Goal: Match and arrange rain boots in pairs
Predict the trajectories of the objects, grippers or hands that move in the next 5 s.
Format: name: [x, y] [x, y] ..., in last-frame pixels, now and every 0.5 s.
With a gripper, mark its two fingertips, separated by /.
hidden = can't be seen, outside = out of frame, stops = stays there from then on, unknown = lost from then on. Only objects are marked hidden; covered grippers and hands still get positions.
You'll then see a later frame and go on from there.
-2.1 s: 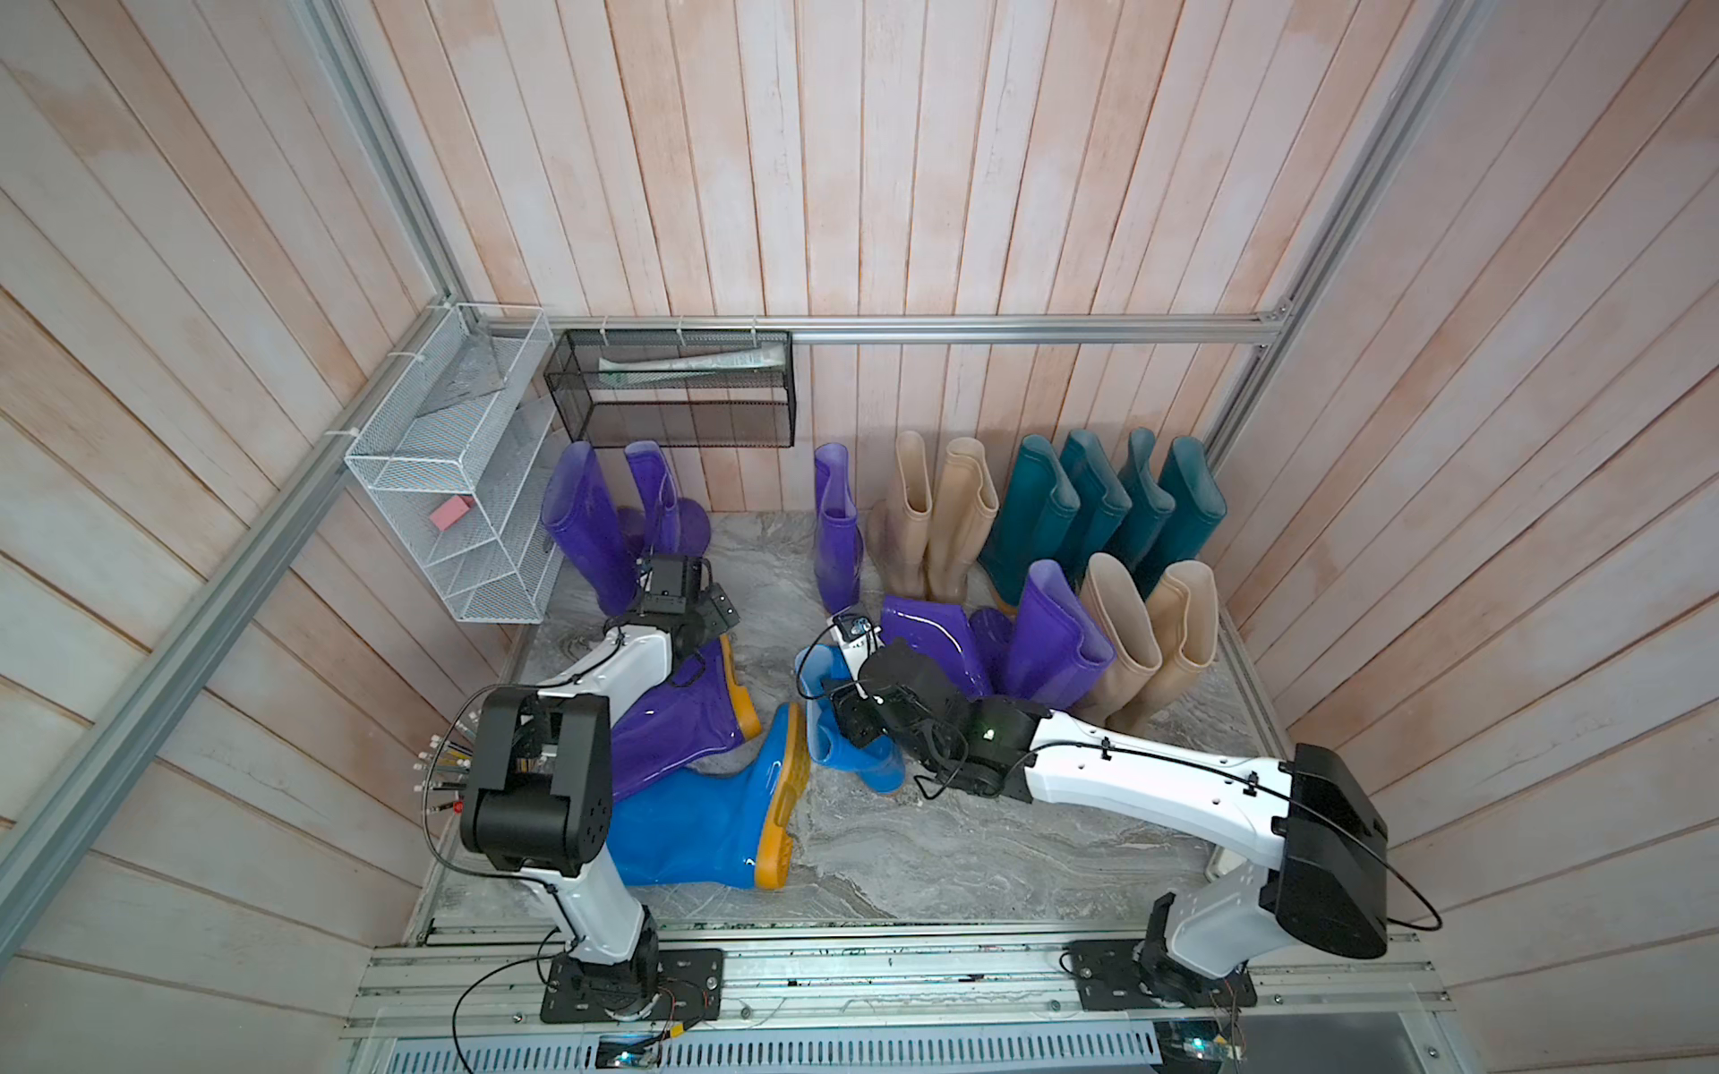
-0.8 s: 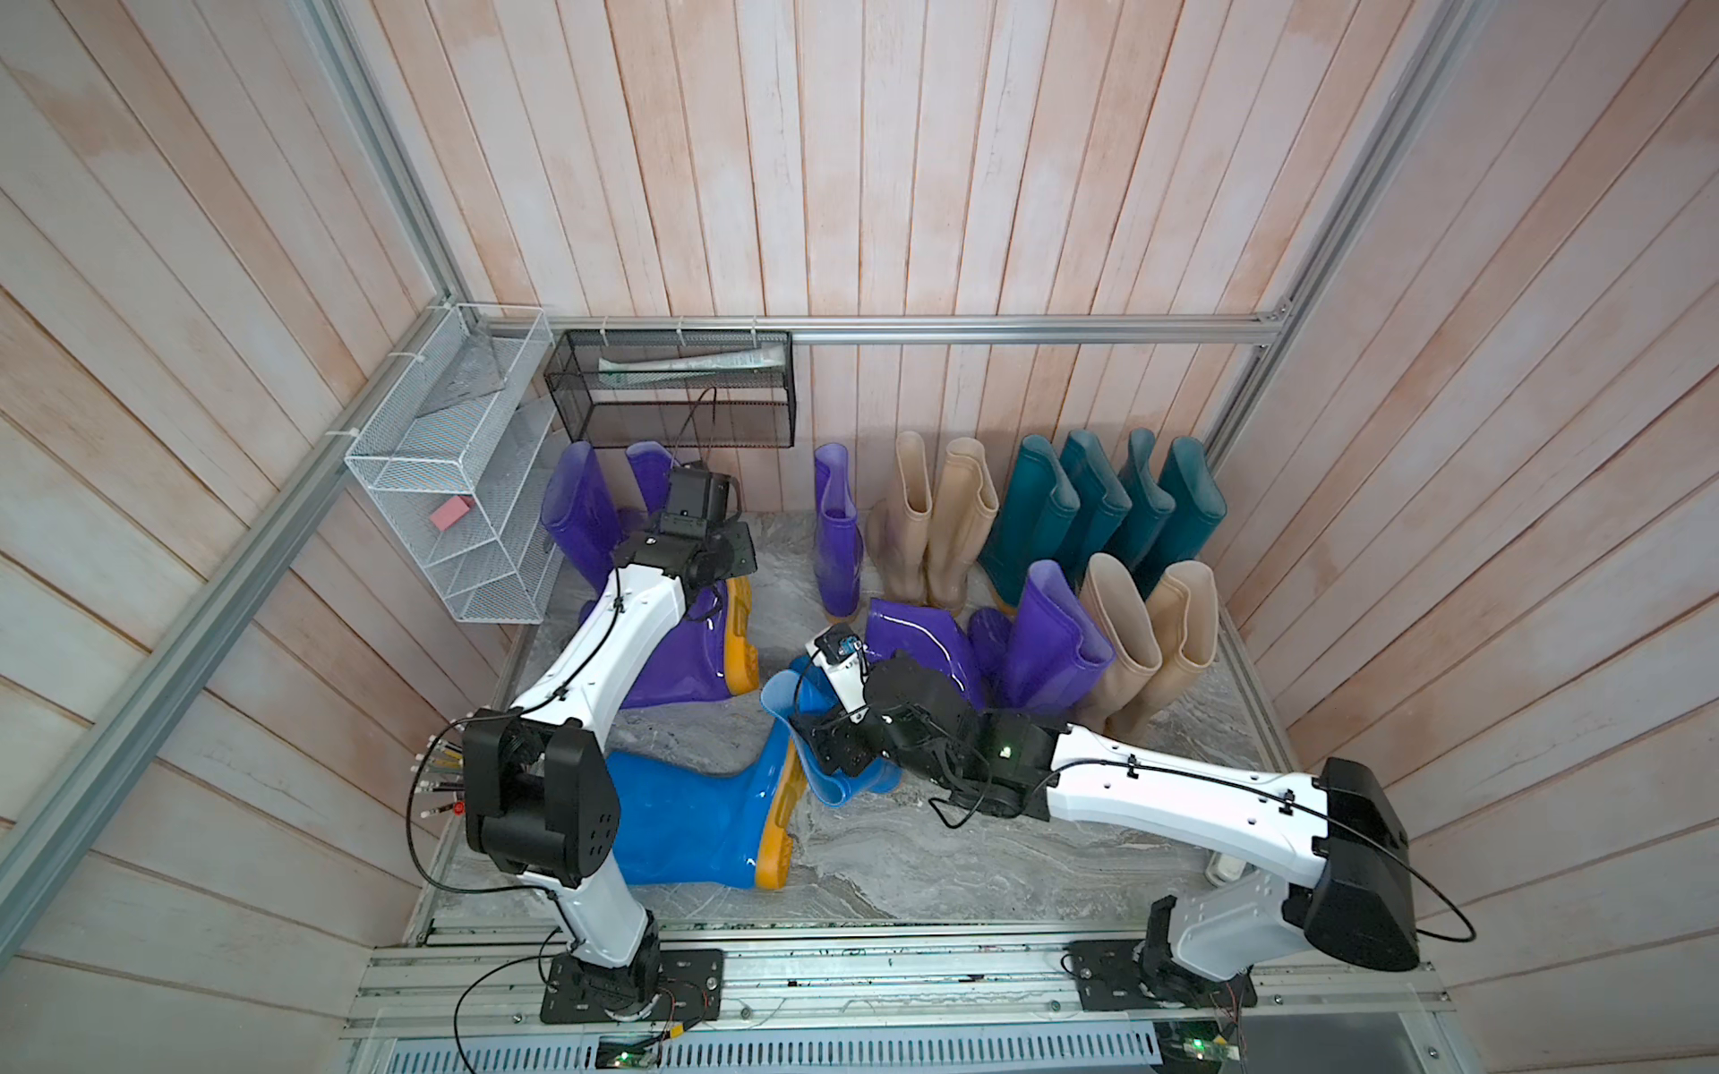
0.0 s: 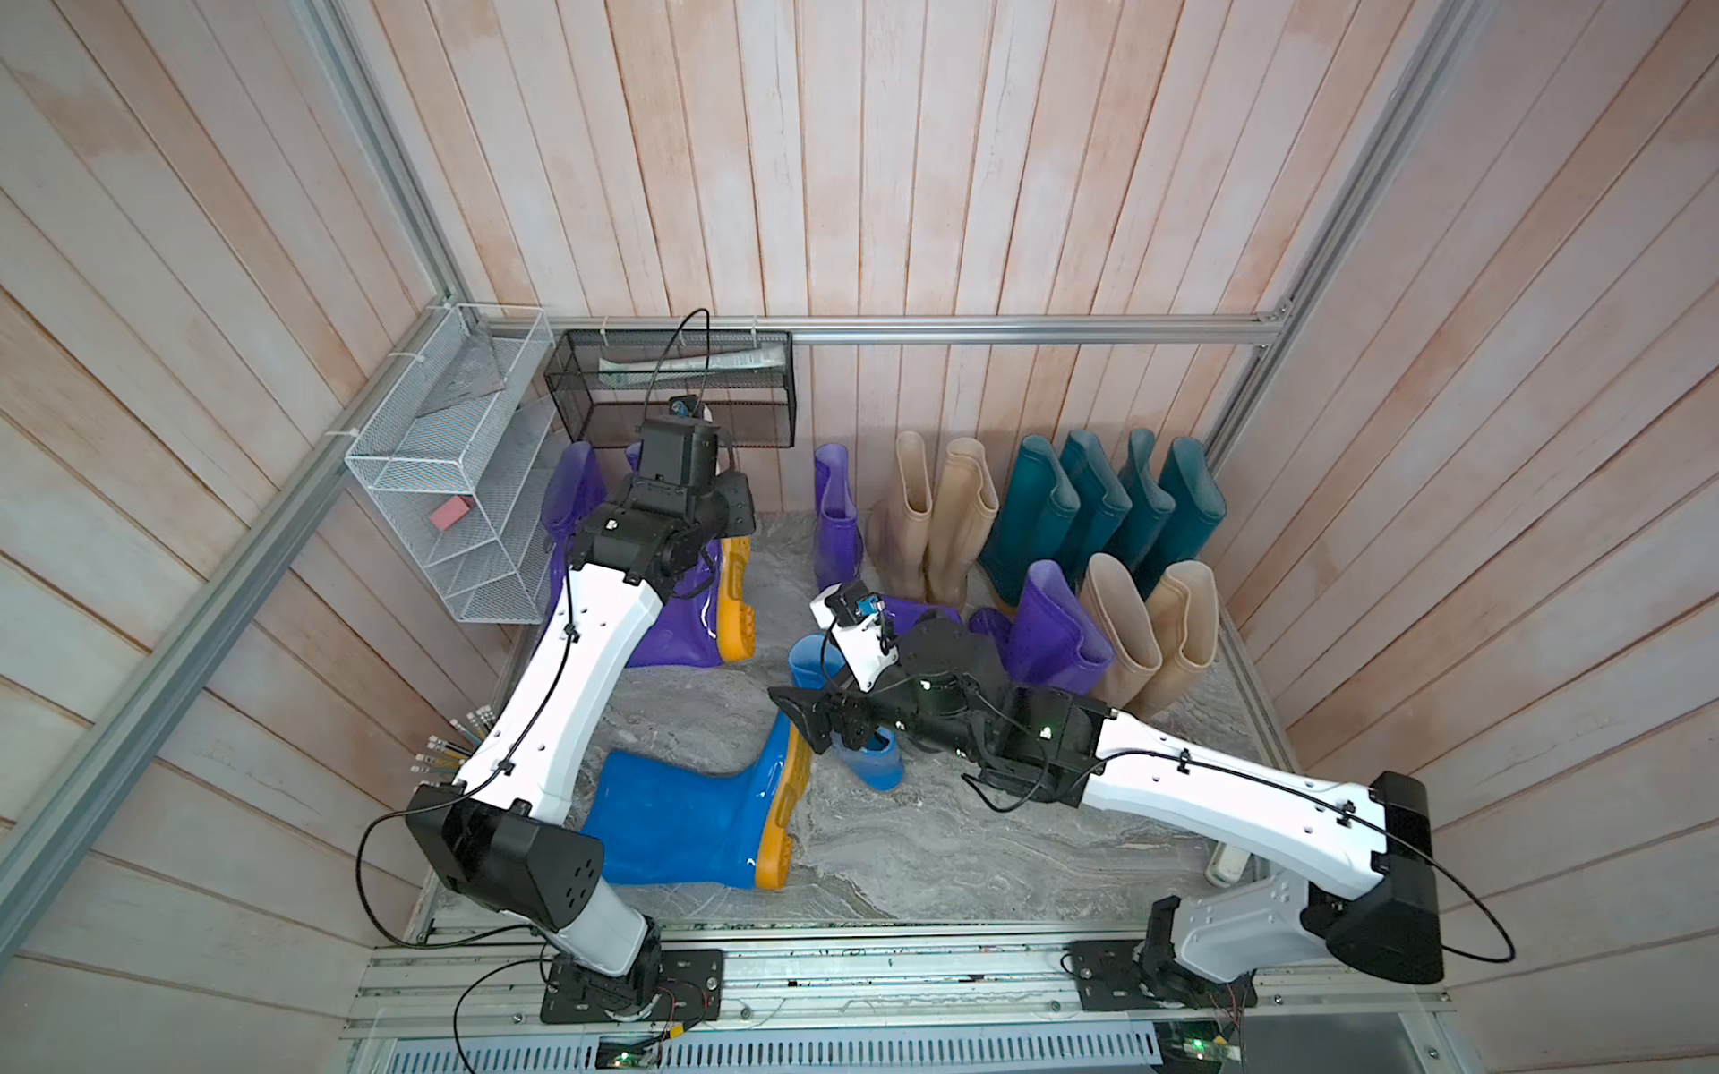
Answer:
purple boot with yellow sole: [666, 609] [690, 583] [708, 580] [720, 579] [749, 560] [774, 542] [798, 524] [786, 528] [779, 525] [773, 542] [766, 564]
robot's left gripper: [719, 493]/[730, 492] [740, 481]/[751, 479] [751, 479]/[762, 477] [758, 482]/[768, 480] [689, 472]/[762, 457] [627, 585]/[674, 558] [753, 625]/[756, 600] [775, 615]/[744, 584] [797, 617]/[760, 578] [780, 595]/[773, 589] [739, 584]/[738, 583]
robot's right gripper: [773, 689]/[828, 637] [780, 582]/[819, 549] [747, 579]/[775, 558] [747, 566]/[758, 561] [757, 579]/[763, 577] [790, 555]/[791, 553] [801, 533]/[799, 531] [784, 536]/[781, 535] [779, 531]/[776, 529] [778, 574]/[775, 572] [819, 585]/[801, 571]

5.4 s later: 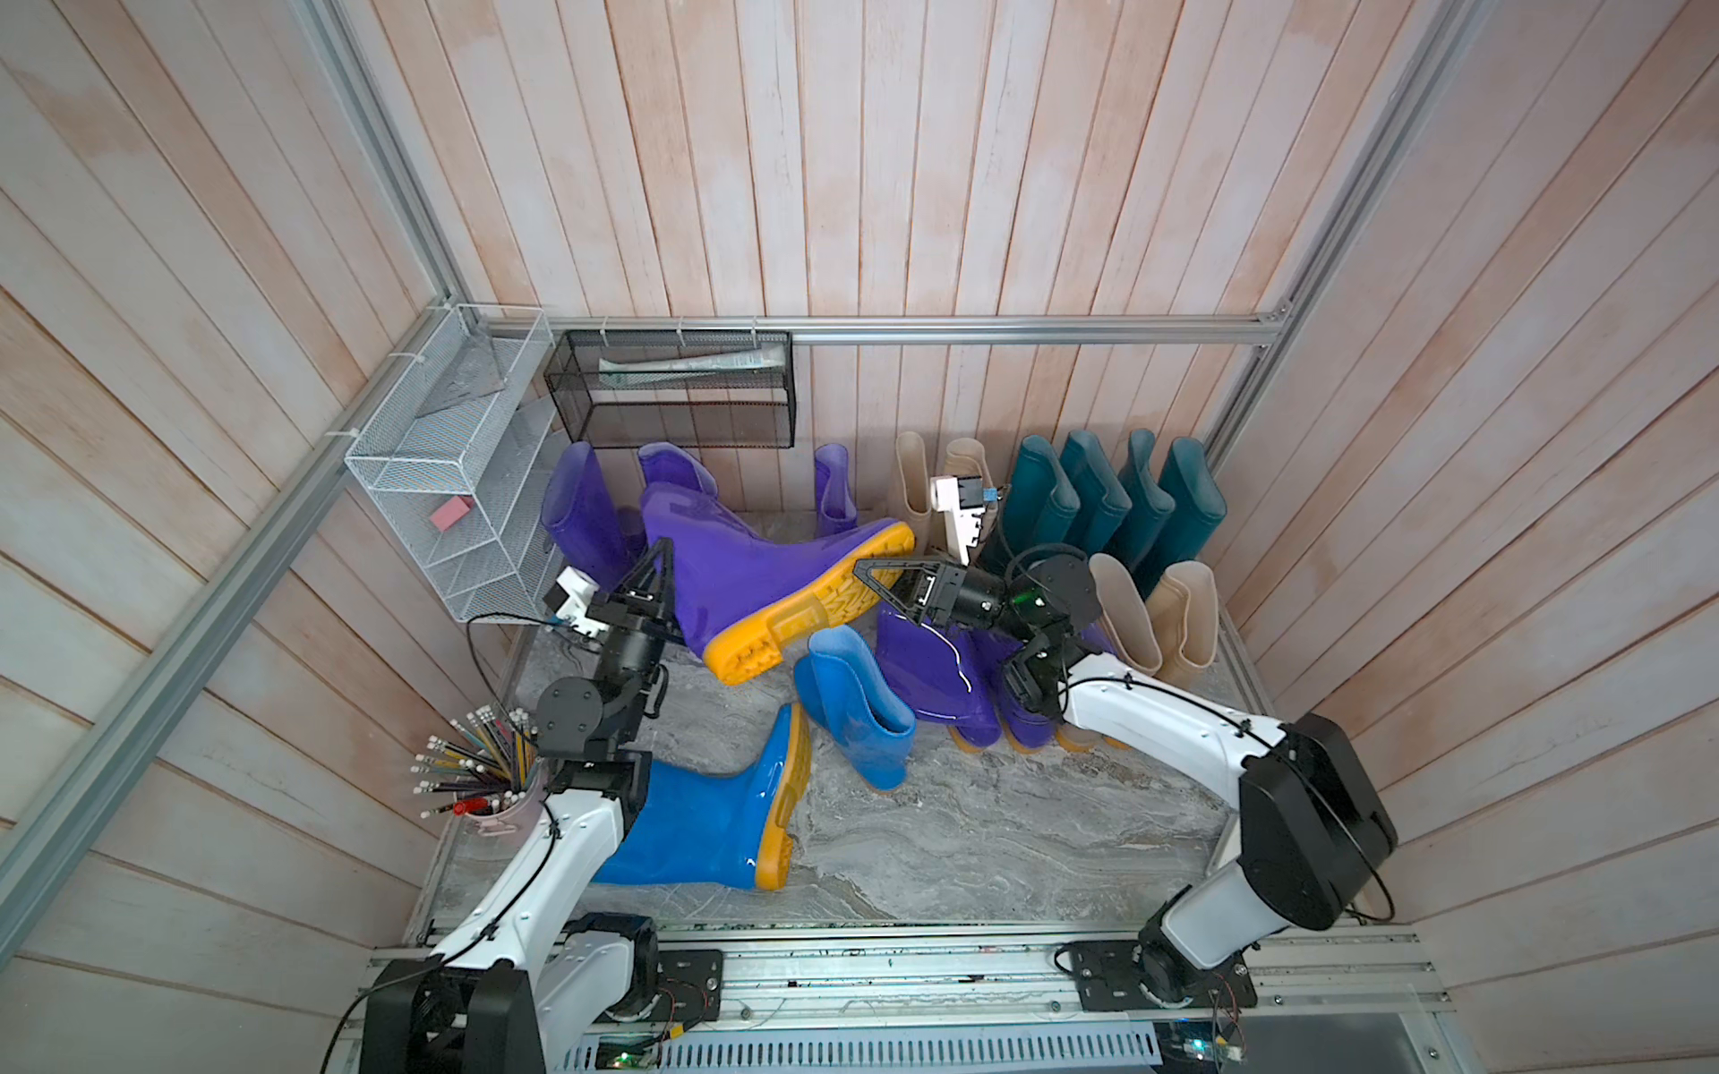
purple boot with yellow sole: [760, 583] [684, 535] [722, 550] [743, 545] [768, 537] [761, 522] [762, 558] stops
robot's left gripper: [667, 540]/[665, 540] [602, 454]/[601, 453] [701, 495]/[703, 495] [735, 490]/[736, 491] [766, 499]/[768, 500] [771, 477]/[773, 477] [758, 548]/[760, 549] [759, 524]/[761, 525] [772, 537]/[773, 538] [766, 562]/[810, 584] [737, 518]/[815, 539]
robot's right gripper: [856, 566]/[846, 547] [920, 558]/[922, 538] [937, 572]/[944, 550] [949, 582]/[959, 561] [944, 579]/[956, 561] [947, 569]/[956, 558] [947, 572]/[955, 562] [933, 581]/[945, 571] [930, 579]/[942, 568] [929, 582]/[940, 570] [938, 594]/[948, 573]

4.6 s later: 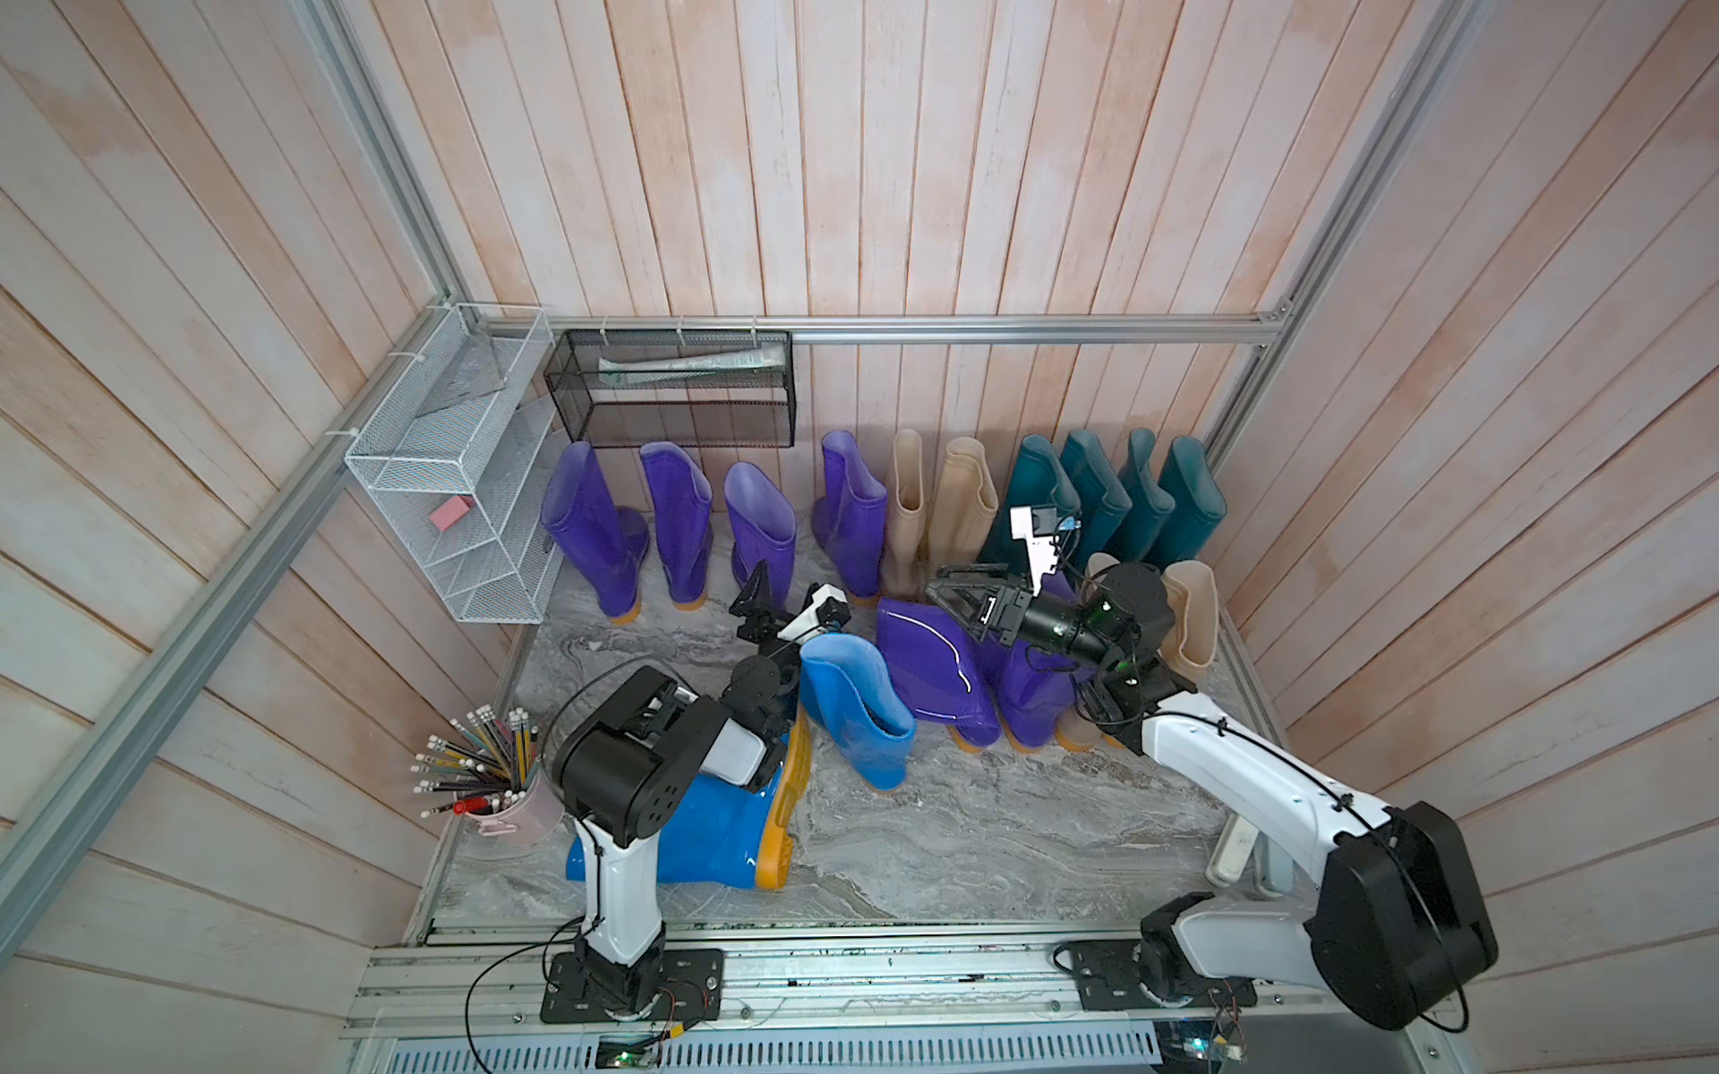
purple boot with yellow sole: [763, 545] [754, 549] [757, 550] [757, 550] [757, 550] [757, 543] [754, 526] [752, 515] stops
purple rain boot: [851, 516] [851, 516] [851, 516] [851, 516] [851, 516] [851, 516] [851, 516] [851, 516] [850, 516] [837, 518] [816, 520]
beige rain boot: [908, 518] [908, 518] [908, 518] [908, 518] [908, 518] [908, 518] [908, 518] [908, 518] [906, 518] [893, 519] [869, 522]
robot's left gripper: [765, 563]/[812, 584] [716, 475]/[800, 492] [697, 526]/[768, 519] [710, 526]/[777, 519] [719, 516]/[784, 504] [743, 529]/[761, 527] [746, 496]/[749, 497] [715, 482]/[782, 490] [633, 525]/[710, 516] stops
robot's right gripper: [927, 585]/[937, 572] [937, 594]/[950, 573] [928, 560]/[967, 544] [926, 570]/[967, 553] [921, 574]/[962, 558] [921, 576]/[961, 560] [915, 581]/[955, 566] [865, 522]/[921, 506] [833, 497]/[892, 474] [840, 486]/[844, 485] [813, 482]/[816, 482]

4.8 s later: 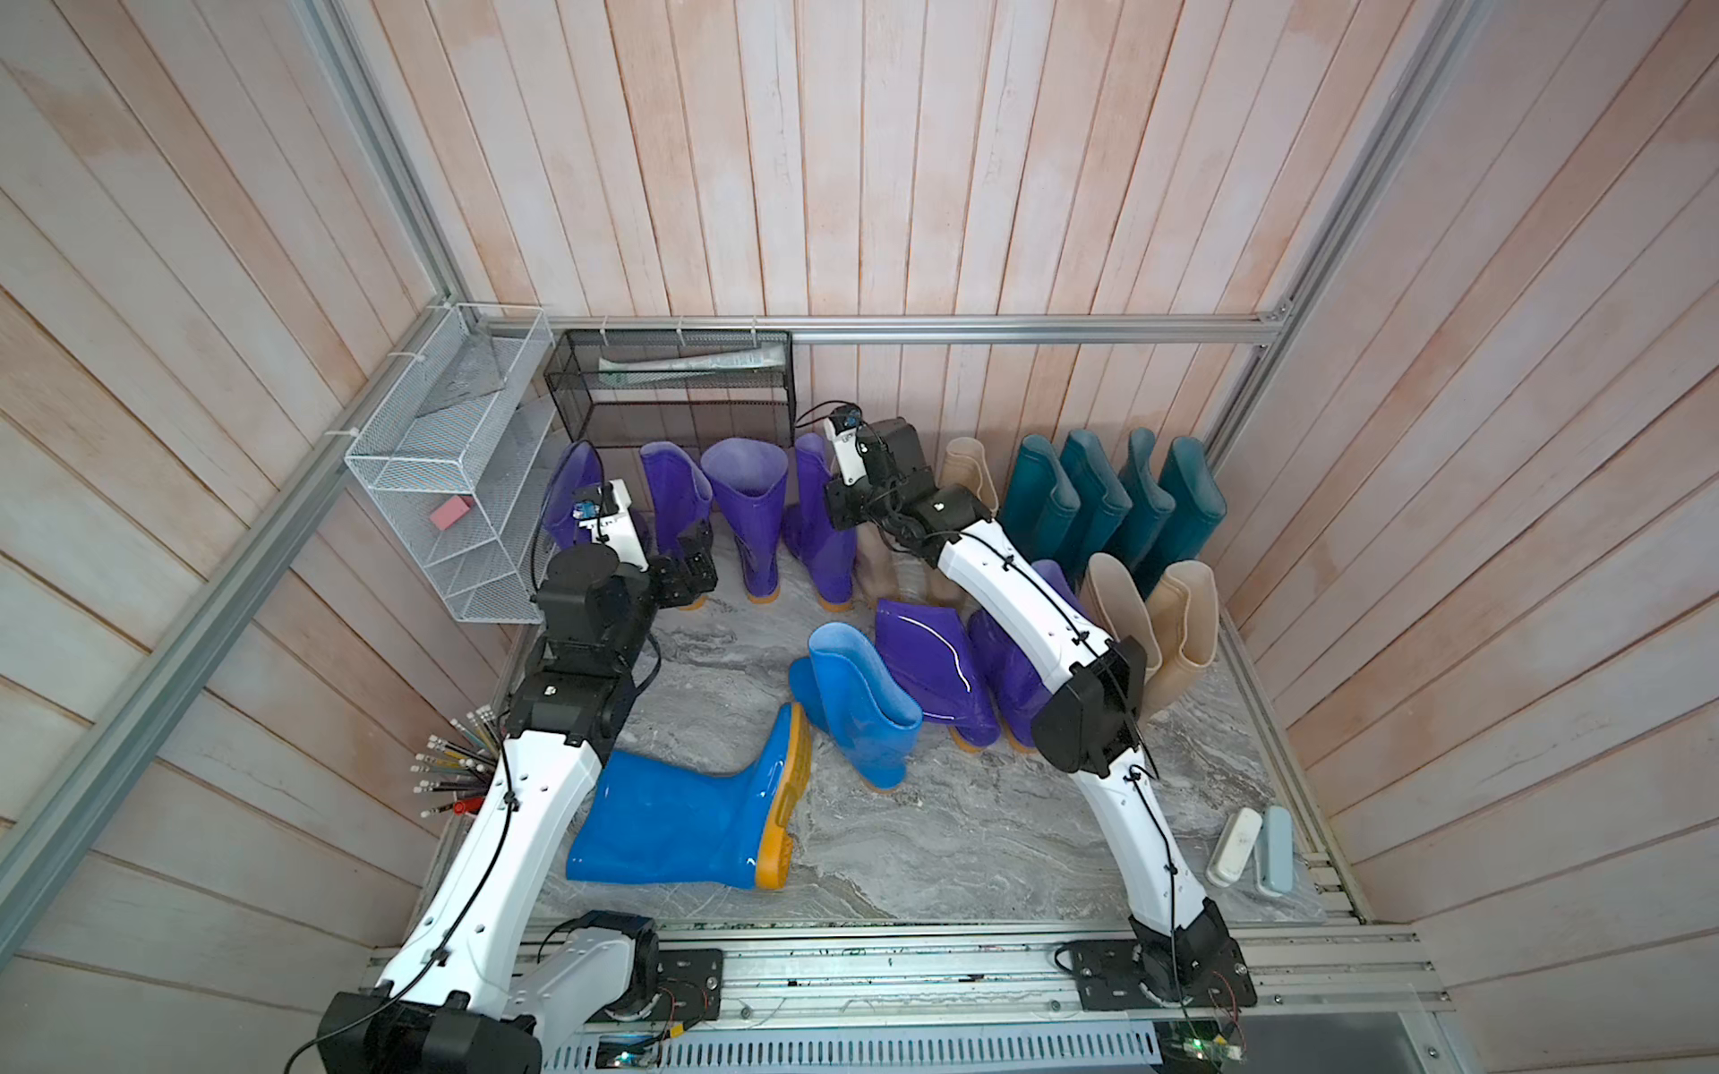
robot's left gripper: [629, 536]/[703, 524] [630, 538]/[701, 524] [635, 537]/[705, 525] [642, 537]/[711, 526] [645, 540]/[713, 528] [646, 540]/[714, 528] [647, 540]/[714, 528] [630, 592]/[695, 567] [595, 634]/[661, 602] [564, 672]/[633, 633] [546, 696]/[616, 650]
robot's right gripper: [825, 485]/[828, 483] [793, 476]/[810, 473] [798, 453]/[838, 443] [847, 448]/[892, 436] [881, 472]/[883, 471] [913, 463]/[915, 462] [917, 457]/[938, 455] [902, 432]/[949, 424] [878, 525]/[933, 513] [757, 724]/[772, 717] [734, 745]/[783, 736]

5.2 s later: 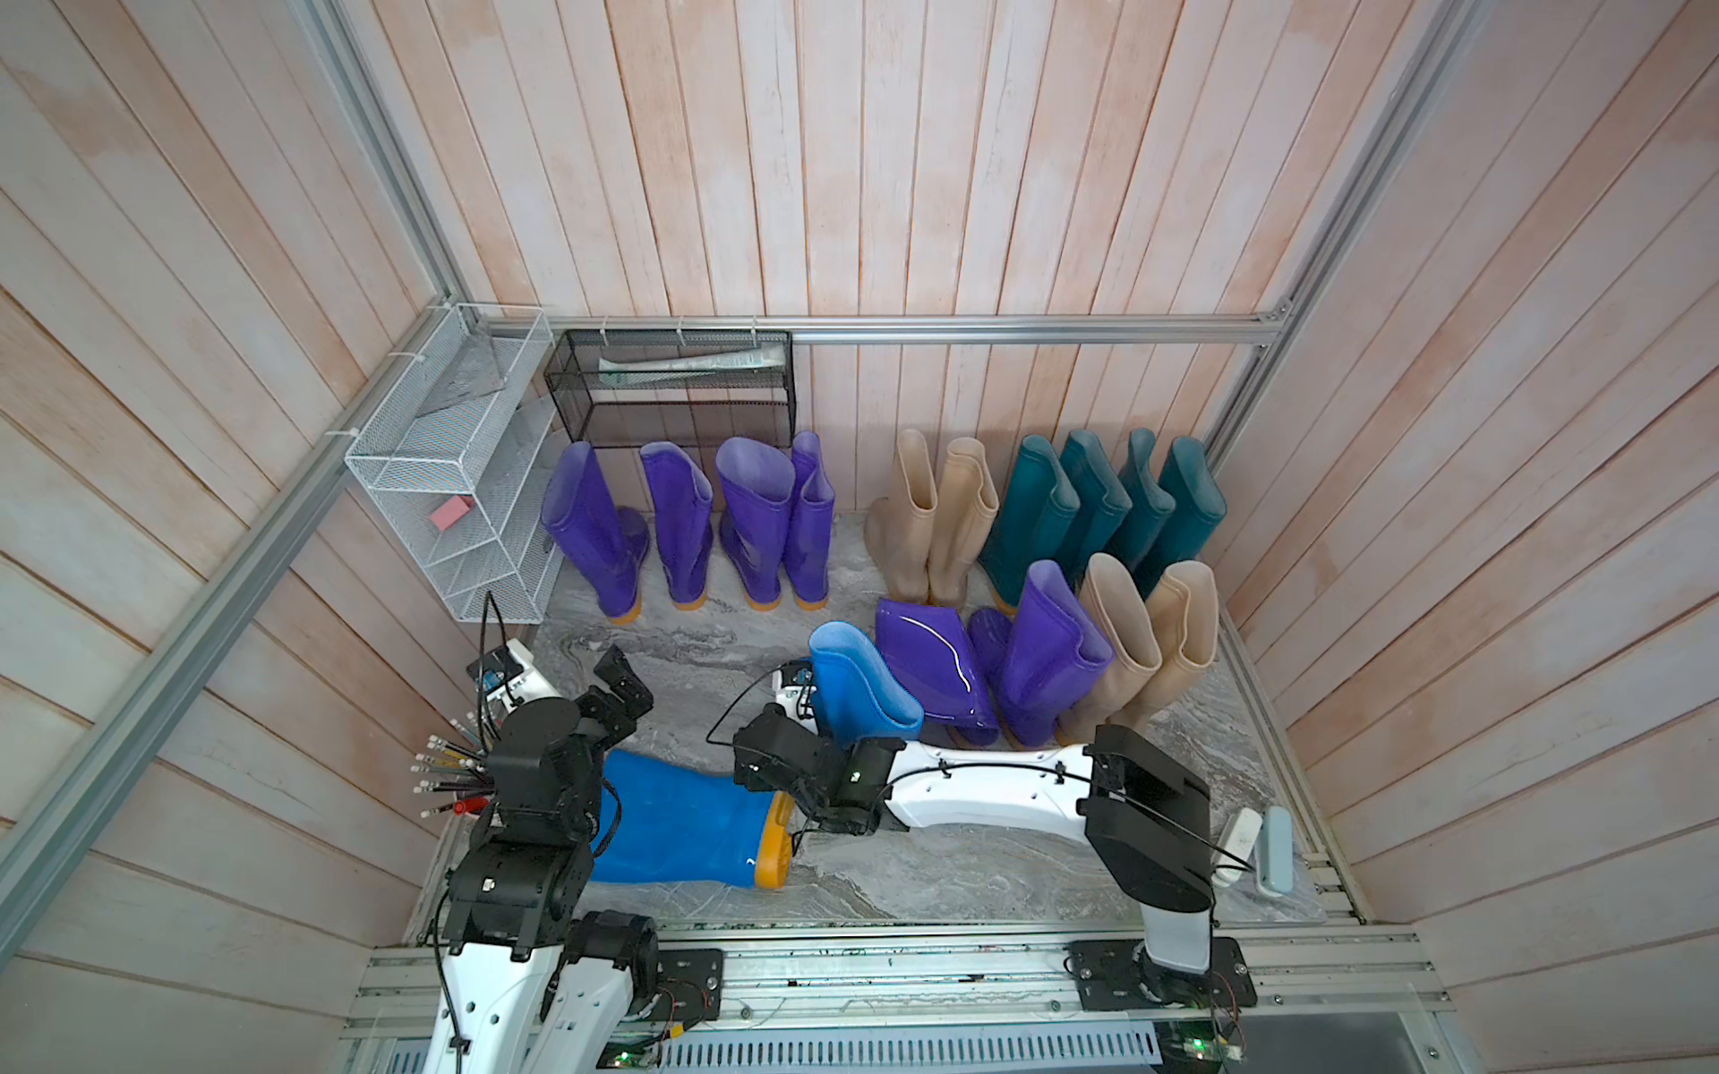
blue boot with yellow sole: [701, 814] [701, 814] [701, 814] [701, 814] [702, 813] [714, 817] [715, 833] [703, 814] [745, 718] [820, 593] [842, 580]
robot's left gripper: [548, 696]/[617, 651] [554, 689]/[622, 645] [566, 687]/[632, 645] [567, 683]/[632, 641] [567, 683]/[632, 641] [565, 671]/[634, 632] [557, 612]/[633, 583] [549, 587]/[630, 563] [560, 564]/[644, 547] [603, 523]/[686, 533] [679, 561]/[740, 578]
robot's right gripper: [736, 739]/[785, 736] [743, 731]/[791, 732] [765, 740]/[822, 742] [761, 736]/[816, 739] [771, 731]/[799, 733] [788, 735]/[800, 736] [769, 723]/[781, 721] [745, 695]/[757, 691] [797, 601]/[809, 598] [916, 479]/[927, 480] [934, 477]/[945, 477]

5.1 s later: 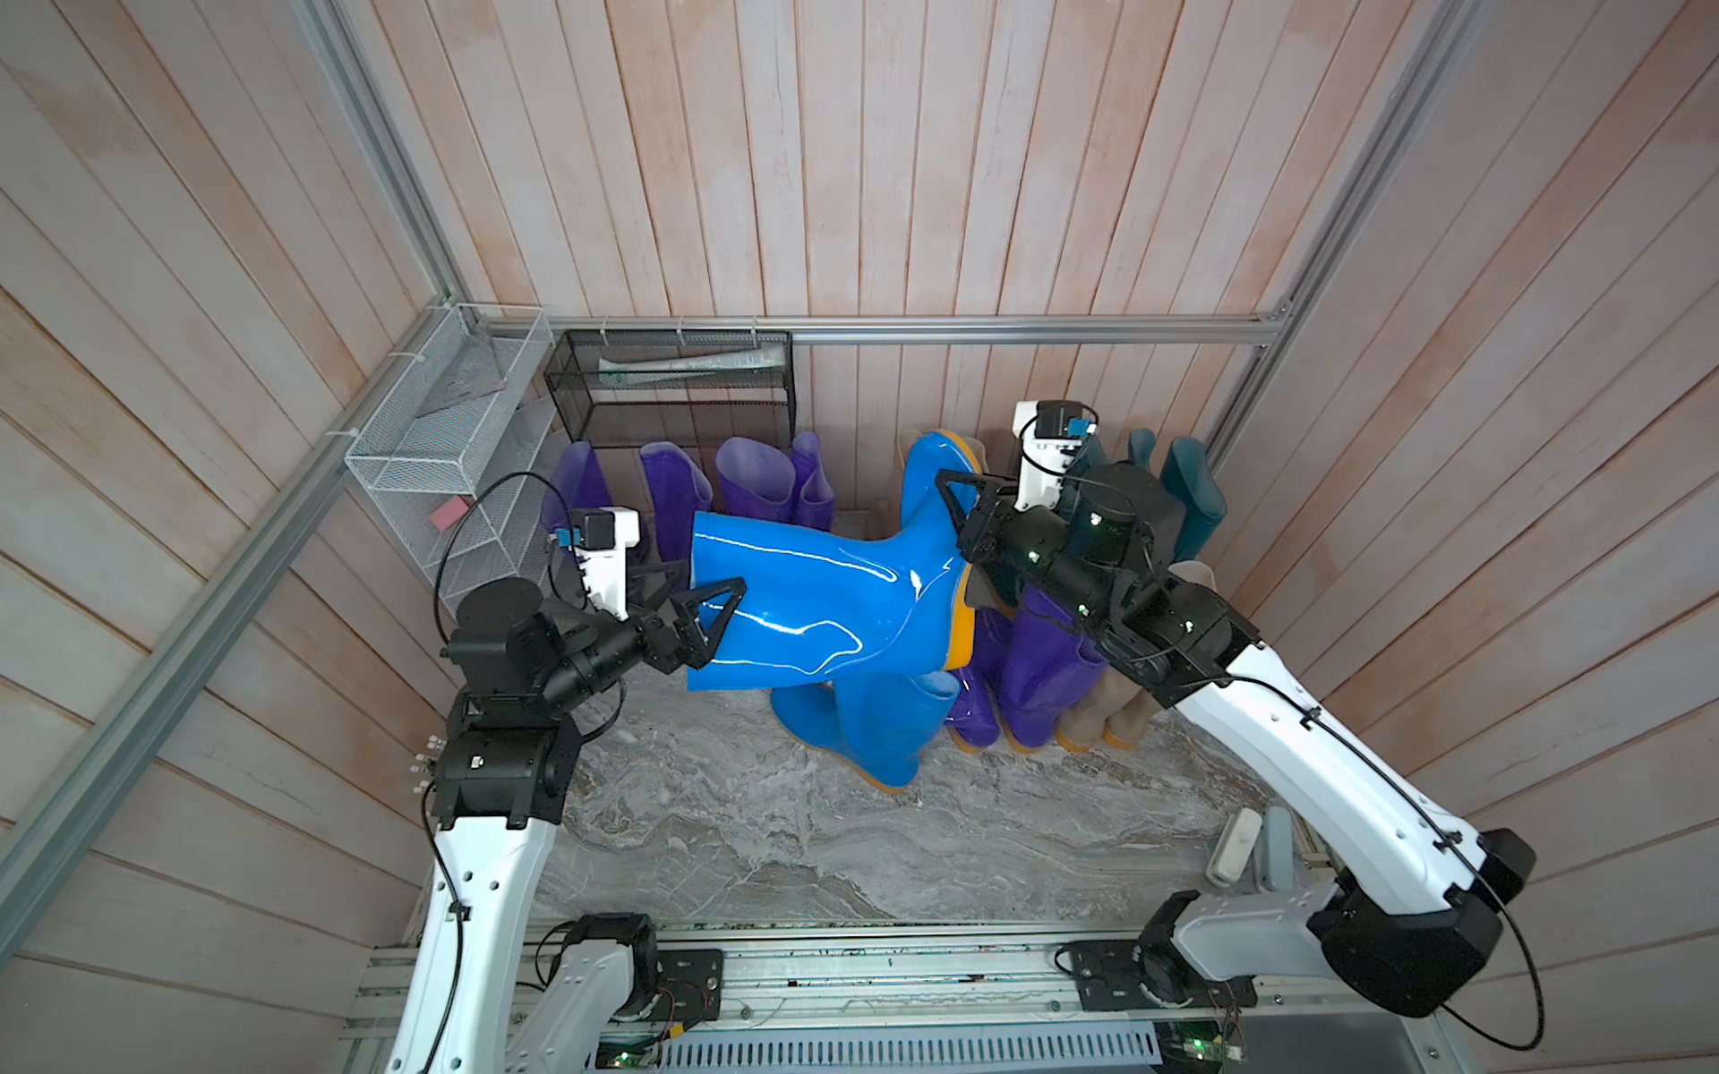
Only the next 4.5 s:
blue boot with yellow sole: [843, 583] [803, 566] [763, 548] [637, 564] [677, 634] [700, 647] [718, 652] [721, 647] [713, 641] [706, 643]
robot's left gripper: [688, 565]/[742, 584] [741, 596]/[744, 602] [693, 530]/[694, 532] [620, 487]/[622, 487] [656, 599]/[658, 599] [699, 616]/[700, 617] [709, 620]/[710, 620] [702, 617]/[704, 617] stops
robot's right gripper: [938, 475]/[948, 475] [911, 480]/[920, 480] [879, 443]/[900, 442] [877, 472]/[921, 463] [939, 557]/[986, 541] [923, 581]/[968, 565] [918, 588]/[963, 572] [909, 590]/[958, 573] stops

